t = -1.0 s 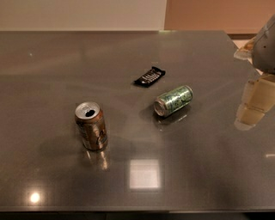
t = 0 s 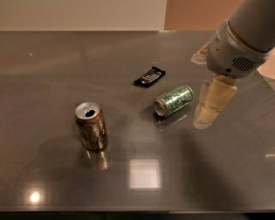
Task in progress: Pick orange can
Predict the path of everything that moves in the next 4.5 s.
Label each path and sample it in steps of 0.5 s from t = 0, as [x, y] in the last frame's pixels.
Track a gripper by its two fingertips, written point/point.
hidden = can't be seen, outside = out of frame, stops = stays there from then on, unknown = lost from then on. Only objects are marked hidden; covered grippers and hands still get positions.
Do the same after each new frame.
orange can: [92, 126] [92, 126] [92, 126] [92, 126] [92, 126] [92, 126] [90, 125] [90, 118] [92, 102] [94, 75]
robot gripper: [200, 126]/[194, 60] [167, 133]/[161, 67] [139, 138]/[136, 72] [116, 142]/[117, 78] [100, 147]/[104, 85] [89, 150]/[92, 93] [83, 140]/[86, 100] [81, 126]/[83, 97] [82, 110]/[85, 80] [85, 82]/[88, 50]

